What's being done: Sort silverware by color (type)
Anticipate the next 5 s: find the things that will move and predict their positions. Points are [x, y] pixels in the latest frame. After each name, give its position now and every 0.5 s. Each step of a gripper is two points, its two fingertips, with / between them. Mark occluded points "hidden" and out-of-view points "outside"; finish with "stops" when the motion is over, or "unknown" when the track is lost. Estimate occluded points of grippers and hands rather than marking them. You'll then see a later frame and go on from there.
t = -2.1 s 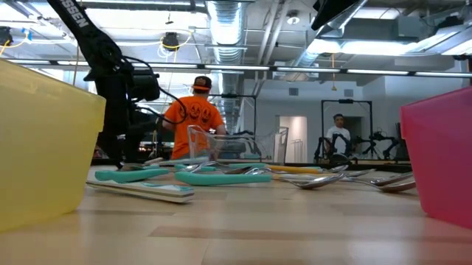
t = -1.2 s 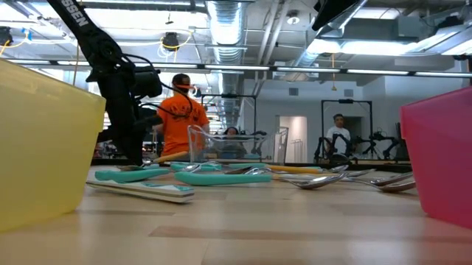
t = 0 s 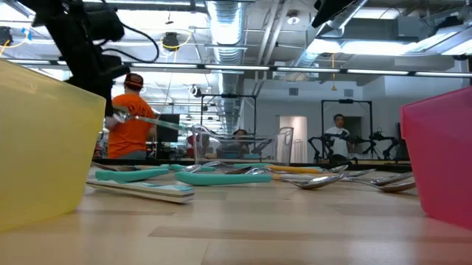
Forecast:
teal-handled utensil: [150, 121] [134, 40] [143, 5] hidden hidden hidden hidden hidden hidden hidden hidden
robot's left gripper: [109, 114]/[110, 114] [130, 47]/[130, 47] [142, 14]/[142, 14] outside outside outside outside outside [243, 4]/[243, 4] [240, 19]/[243, 3] [224, 20]/[227, 2]
robot's right gripper: [315, 22]/[313, 25] outside outside outside outside outside outside outside outside outside outside

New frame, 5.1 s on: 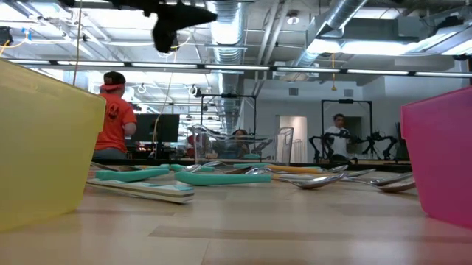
robot's left gripper: [216, 16]/outside [190, 9]/outside [190, 14]/outside [190, 17]/[192, 1] [189, 17]/[192, 2] [189, 18]/[192, 3] [190, 17]/[192, 1] [190, 17]/[192, 1] [190, 17]/[192, 1] [189, 18]/[192, 2] [189, 19]/[191, 6]
robot's right gripper: outside outside outside outside outside outside outside outside outside/[434, 40] [323, 54]/[307, 78] [296, 91]/[288, 106]

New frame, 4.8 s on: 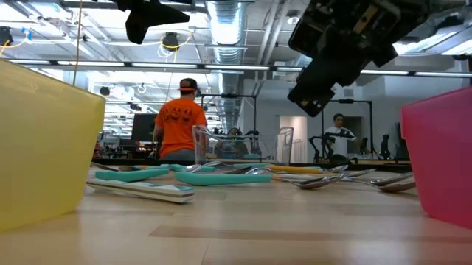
orange-handled spoon: [319, 171] [319, 171] [319, 171] [319, 171] [319, 171] [319, 171] [319, 171] [319, 171] [303, 126] [264, 52] [230, 22]
robot's left gripper: [189, 19]/[192, 4] [189, 20]/[191, 5] outside outside outside outside [193, 2]/outside [192, 4]/outside [190, 16]/[194, 3] [195, 13]/outside [197, 7]/outside
robot's right gripper: [299, 82]/[289, 99] [300, 136]/[296, 140] [321, 146]/[317, 144] [329, 158]/[325, 154] [320, 157]/[317, 154] [318, 159]/[315, 157] [326, 184]/[323, 179] [323, 180]/[323, 179] [302, 122]/[302, 123] [250, 27]/[250, 30] [218, 20]/[219, 23]

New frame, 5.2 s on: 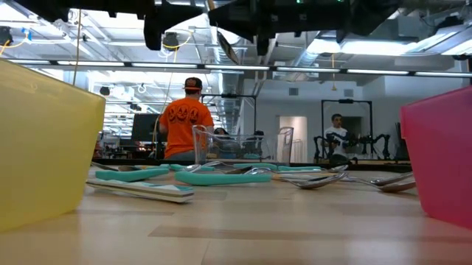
orange-handled spoon: [218, 22] [216, 21] [216, 21] [216, 23] [209, 22] [197, 14] [193, 4] hidden hidden hidden hidden
robot's left gripper: [202, 10]/outside [207, 6]/outside [208, 1]/outside [208, 2]/outside [207, 2]/[207, 1] outside outside outside outside outside outside
robot's right gripper: [210, 15]/[210, 18] [209, 17]/[209, 20] [209, 19]/[210, 22] [209, 22]/[210, 26] [210, 35]/[214, 48] [210, 27]/[212, 43] outside/[208, 16] outside outside outside outside

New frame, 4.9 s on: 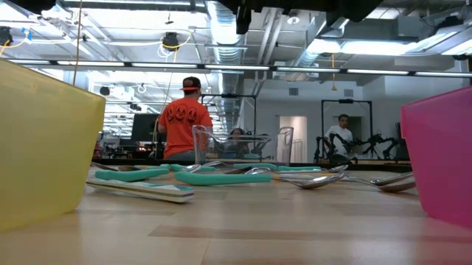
orange-handled spoon: hidden [187, 4] [118, 7] hidden hidden hidden hidden hidden hidden hidden hidden
robot's left gripper: outside outside outside outside outside outside outside outside outside [120, 3]/outside [134, 63]/[138, 60]
robot's right gripper: outside outside/[189, 0] outside outside outside outside outside outside outside [192, 26]/[190, 31] [283, 11]/[282, 13]

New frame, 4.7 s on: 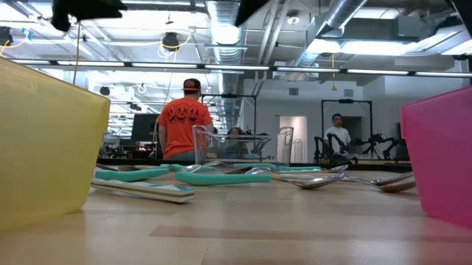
orange-handled spoon: [131, 169] [131, 169] [131, 169] [131, 169] [131, 169] [132, 166] [142, 122] [146, 78] [141, 52] [136, 25] [134, 15]
robot's left gripper: [124, 17]/[128, 12] [143, 83]/[146, 81] [144, 124]/[150, 127] [134, 154]/[139, 160] [131, 171]/[134, 176] [133, 174]/[133, 174] [144, 126]/[145, 126] [167, 47]/[167, 46] [181, 14]/[181, 13] outside outside
robot's right gripper: [245, 25]/[243, 26] [297, 1]/[295, 4] outside/[306, 1] [310, 13]/[308, 15] [316, 38]/[314, 40] [314, 47]/[312, 49] outside/[293, 4] outside outside/[232, 6] outside outside

